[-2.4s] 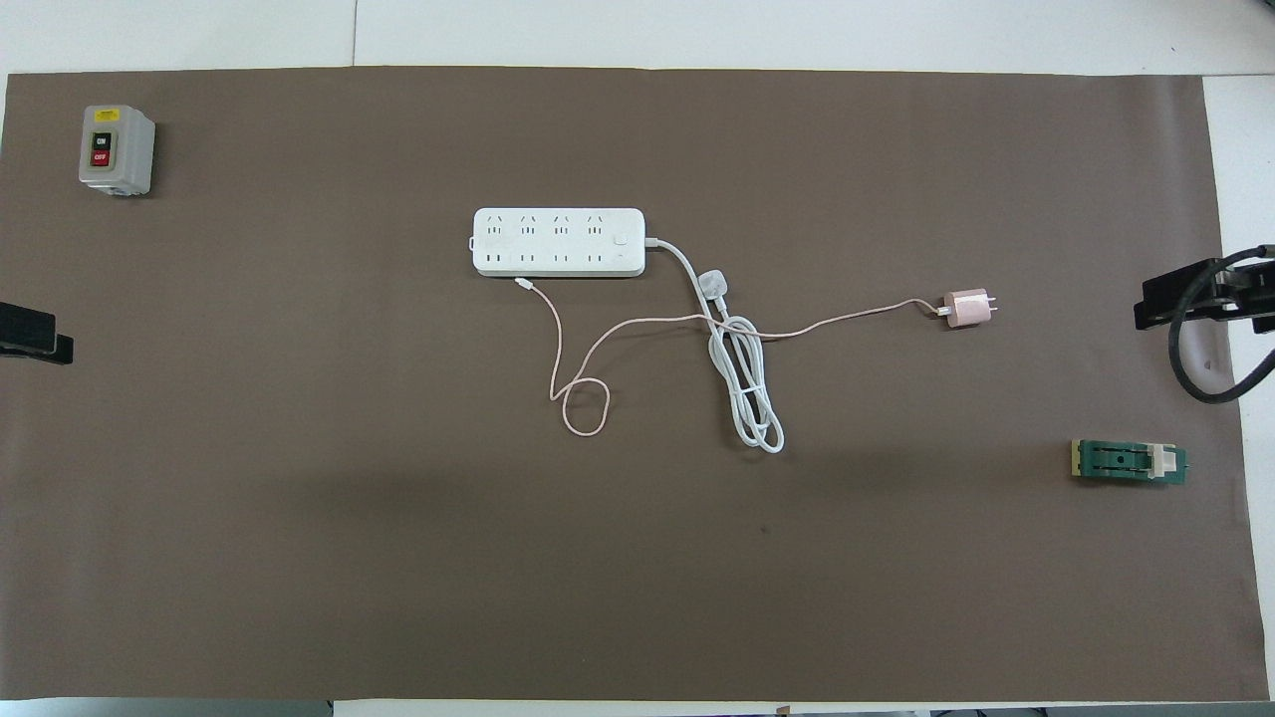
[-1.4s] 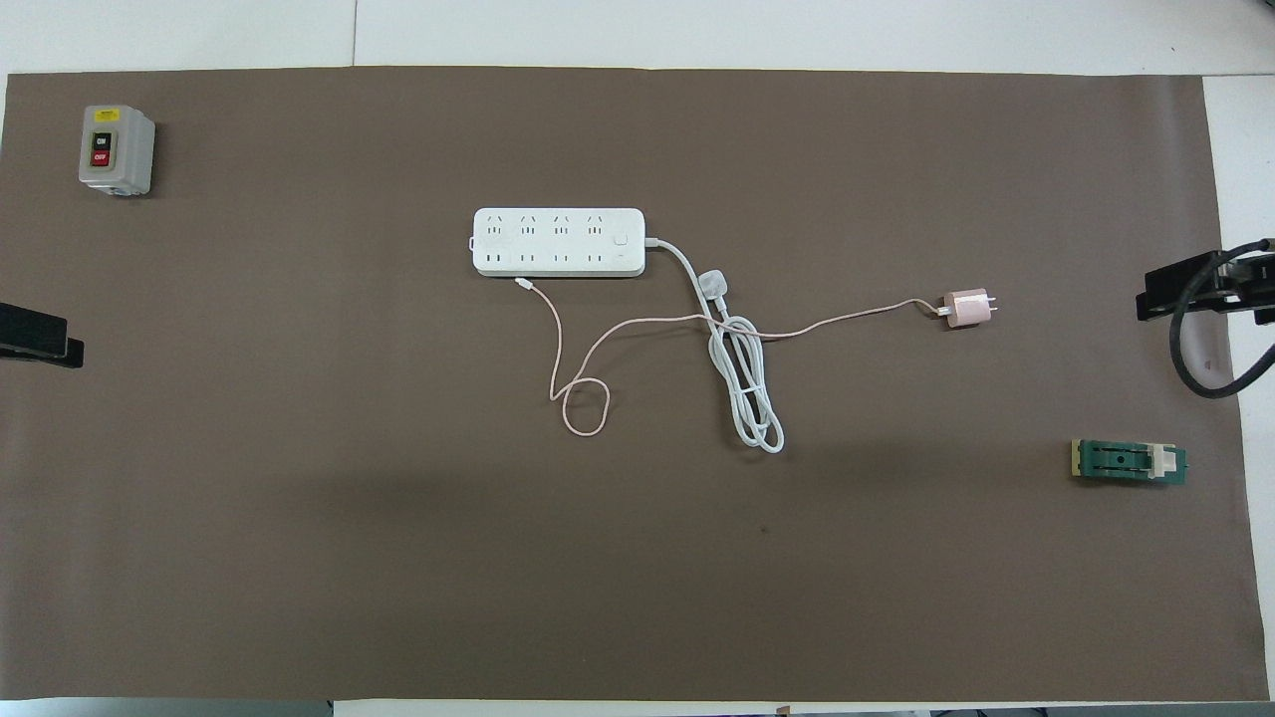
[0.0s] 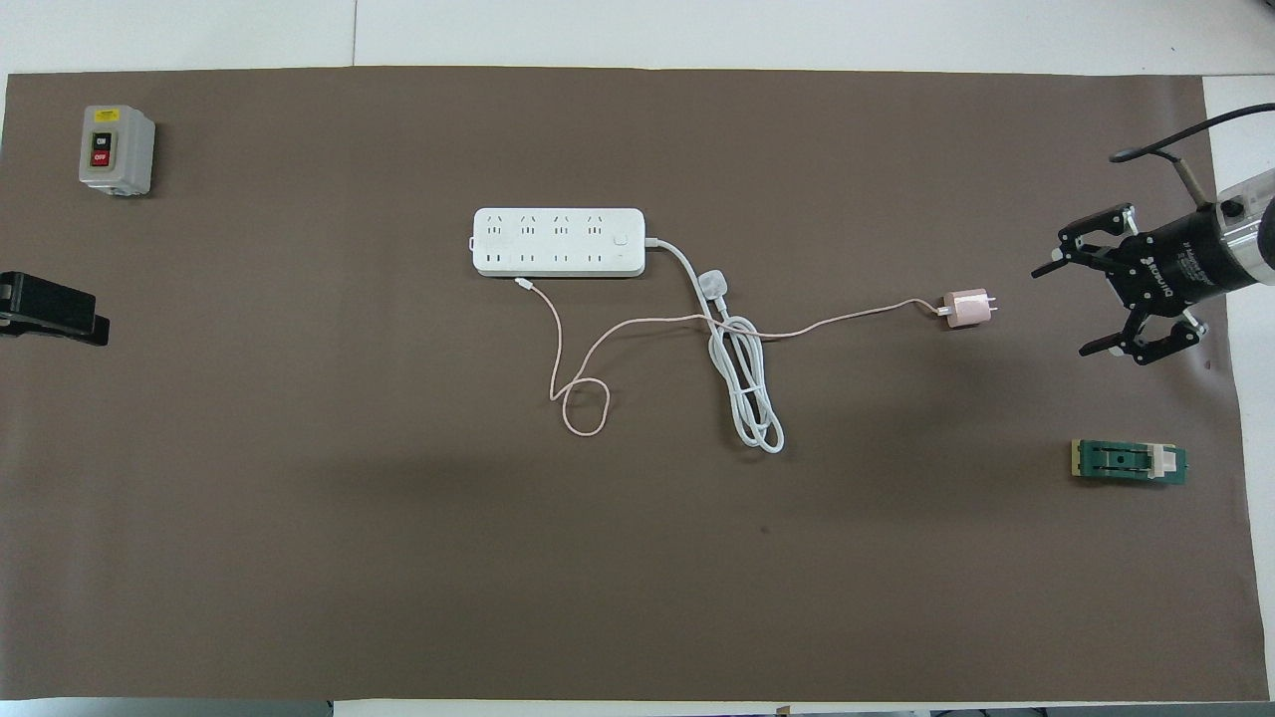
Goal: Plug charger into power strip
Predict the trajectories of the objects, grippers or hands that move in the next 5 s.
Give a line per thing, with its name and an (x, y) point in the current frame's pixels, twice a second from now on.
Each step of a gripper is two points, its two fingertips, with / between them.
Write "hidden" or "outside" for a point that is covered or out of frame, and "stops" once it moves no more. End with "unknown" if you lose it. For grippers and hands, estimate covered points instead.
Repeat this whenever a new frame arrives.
pink charger with cable: (968, 307) (968, 307) (968, 307) (968, 307) (968, 307) (968, 307) (961, 288) (930, 271) (856, 239) (747, 232) (647, 242)
robot's left gripper: (97, 339)/outside (221, 336)/(128, 329) (337, 264)/(282, 280) (398, 188)/(380, 229) (450, 204)/(463, 237) (513, 232)/(528, 268) (567, 246)/(580, 282) (604, 260)/(605, 287) (613, 266)/(612, 289) stops
robot's right gripper: (1059, 337)/(1022, 267) (1010, 322)/(986, 253) (996, 336)/(976, 271) (984, 327)/(966, 262) (978, 325)/(960, 260) (969, 325)/(954, 263) (957, 307)/(950, 271) (929, 290)/(920, 253) (857, 263)/(847, 222) (747, 253)/(737, 211) (646, 271)/(637, 228)

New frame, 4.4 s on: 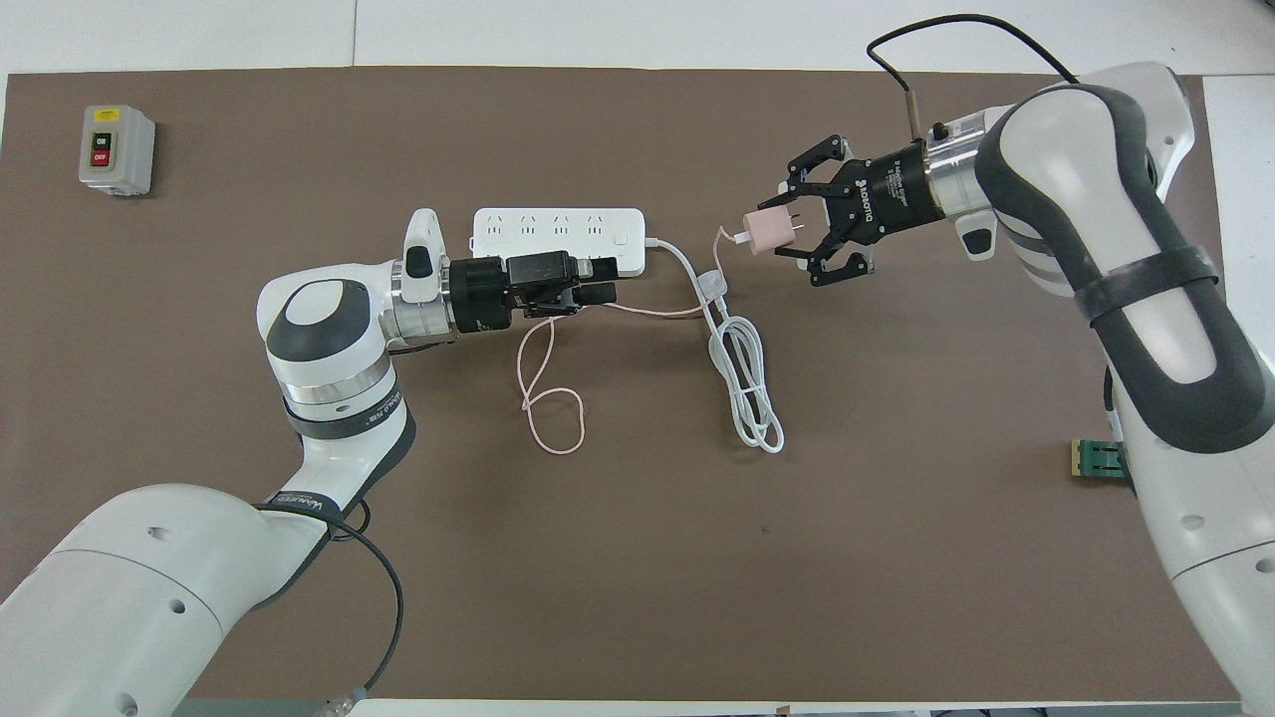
pink charger with cable: (769, 229) (660, 242) (625, 238) (605, 244) (600, 247) (600, 248) (601, 249) (602, 249) (601, 247) (594, 239) (534, 212)
robot's left gripper: (613, 265)/(612, 287) (613, 261)/(614, 284) (614, 262)/(616, 284) (614, 261)/(617, 283) (611, 263)/(615, 284) (595, 254)/(601, 276) (581, 247)/(589, 268) (585, 247)/(592, 265) (598, 254)/(600, 260) (590, 239)/(591, 243) (525, 213)/(524, 219)
robot's right gripper: (773, 253)/(763, 211) (658, 267)/(650, 224) (621, 262)/(616, 218) (603, 273)/(597, 229) (604, 275)/(598, 231) (604, 275)/(598, 232) (604, 275)/(598, 232) (604, 275)/(598, 231) (605, 274)/(599, 231) (622, 280)/(617, 204) (675, 251)/(675, 171)

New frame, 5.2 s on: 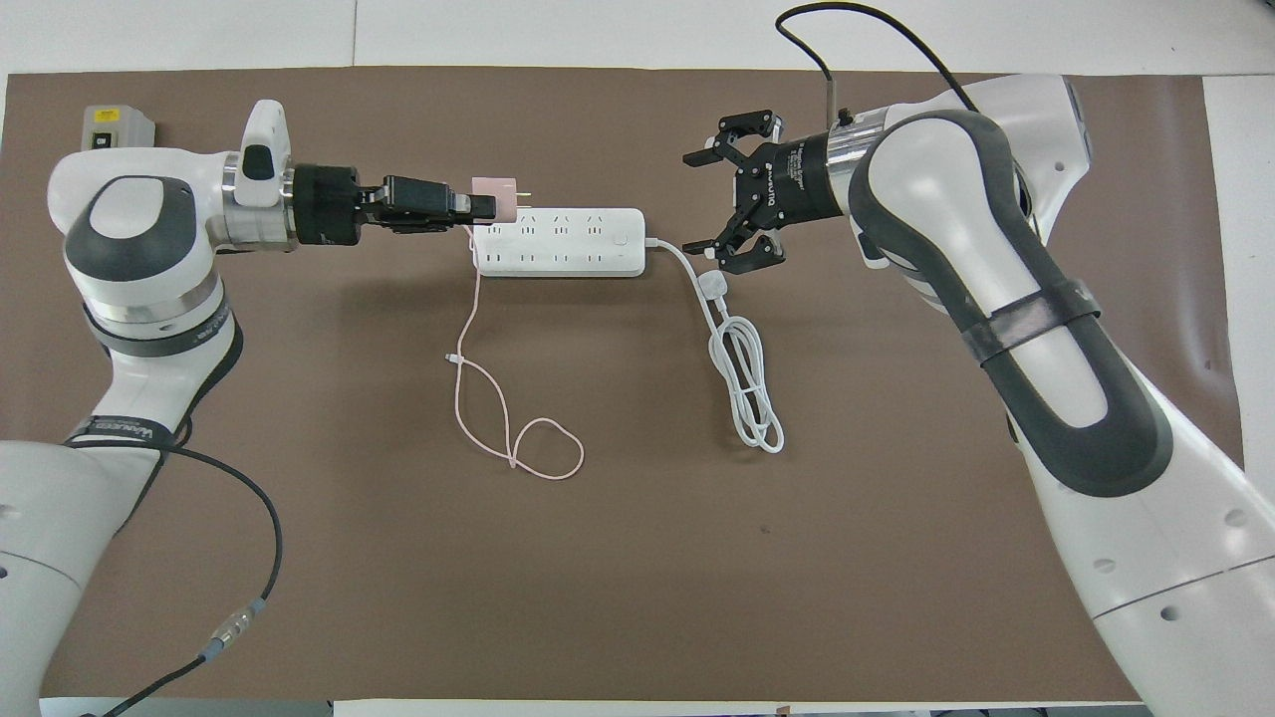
pink charger with cable: (494, 199) (349, 237) (262, 263) (195, 251) (167, 251) (147, 255) (193, 236) (235, 227) (373, 206) (424, 203) (450, 201)
robot's left gripper: (480, 205)/(477, 211) (352, 238)/(345, 245) (271, 268)/(252, 276) (189, 254)/(164, 261) (170, 255)/(143, 262) (146, 254)/(116, 266) (210, 226)/(184, 247) (284, 210)/(266, 236) (389, 199)/(383, 225) (431, 191)/(430, 216) (457, 189)/(458, 213)
robot's right gripper: (707, 242)/(707, 161) (837, 257)/(820, 172) (948, 281)/(896, 212) (1051, 273)/(971, 239) (1173, 260)/(1075, 259) (1247, 286)/(1143, 299) (1256, 294)/(1154, 306) outside/(1182, 323) stops

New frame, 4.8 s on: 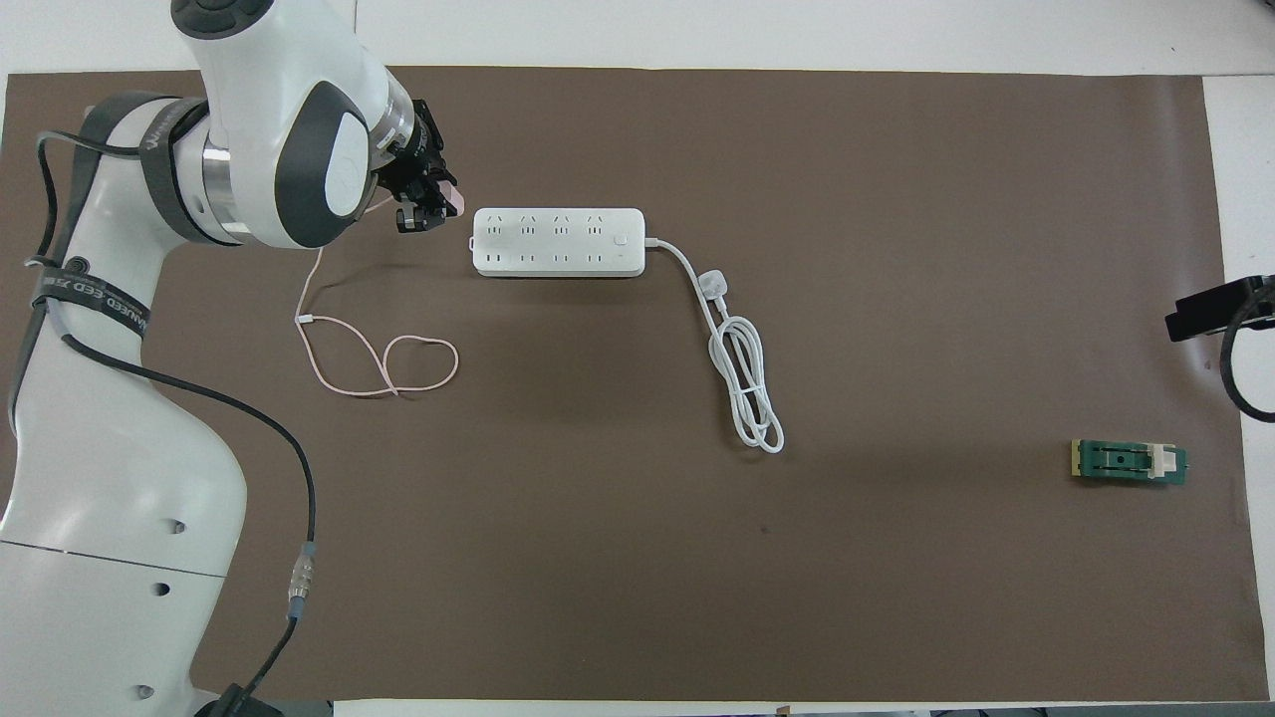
pink charger with cable: (444, 195) (459, 210) (473, 224) (481, 235) (484, 245) stops
robot's left gripper: (445, 185)/(445, 210) (472, 199)/(474, 223) (486, 220)/(487, 243) (492, 226)/(493, 249) (493, 235)/(494, 258) stops

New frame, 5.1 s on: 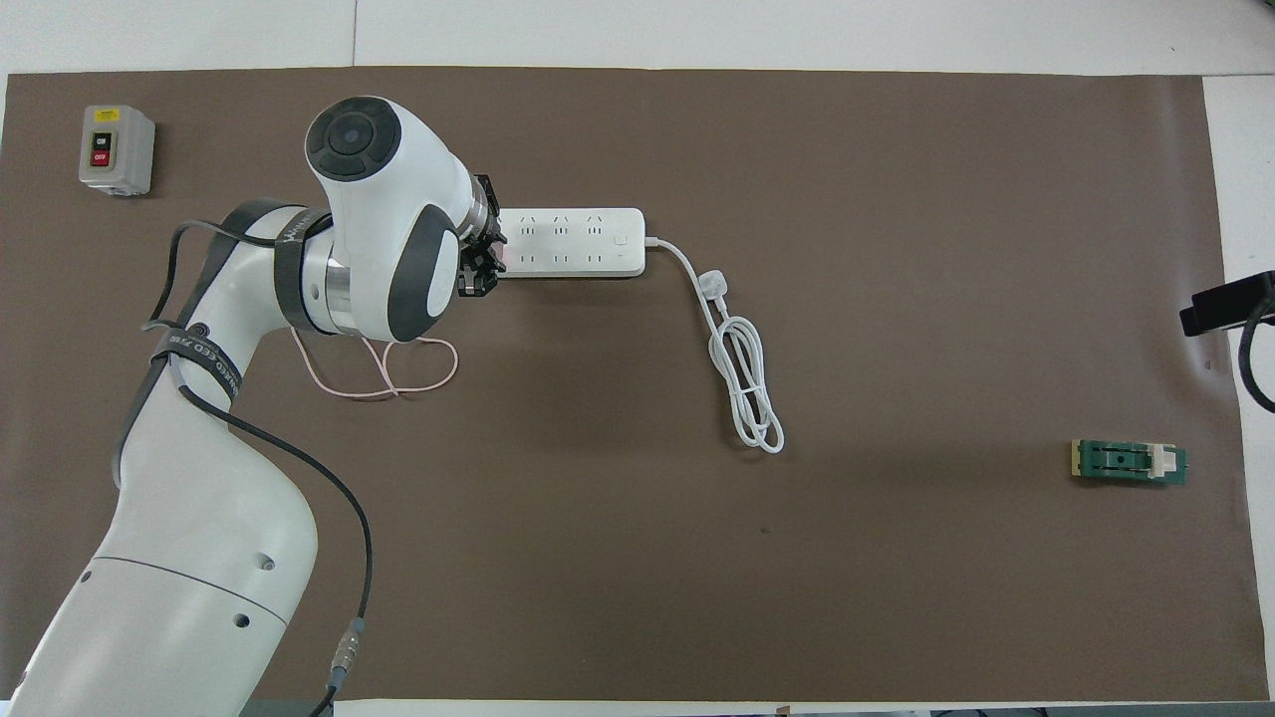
robot's left gripper: (499, 242)/(498, 265) (491, 245)/(490, 279) (383, 183)/(375, 262) (255, 206)/(207, 287) (149, 215)/(69, 283) (105, 216)/(19, 282) (45, 177)/outside (64, 266)/outside (132, 297)/(28, 318) (120, 318)/(9, 329) (120, 319)/(9, 329)

